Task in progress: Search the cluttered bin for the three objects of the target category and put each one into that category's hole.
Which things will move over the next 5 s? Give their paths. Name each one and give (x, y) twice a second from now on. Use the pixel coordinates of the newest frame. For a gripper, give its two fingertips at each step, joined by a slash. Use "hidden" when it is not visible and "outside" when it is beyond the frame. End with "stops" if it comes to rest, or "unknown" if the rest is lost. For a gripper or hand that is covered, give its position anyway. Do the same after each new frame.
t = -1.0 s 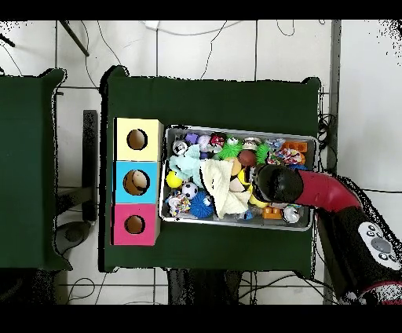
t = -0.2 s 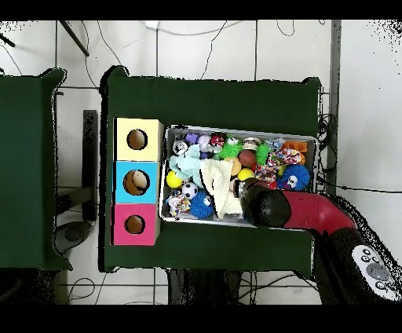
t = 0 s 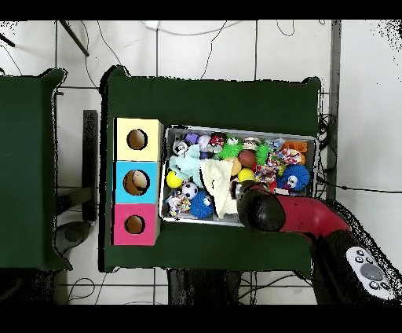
gripper: (240, 182)/(252, 182) (235, 192)/(247, 191) (239, 204)/(251, 204) (248, 209)/(260, 209) (251, 211)/(262, 212) (245, 214)/(257, 214) stops

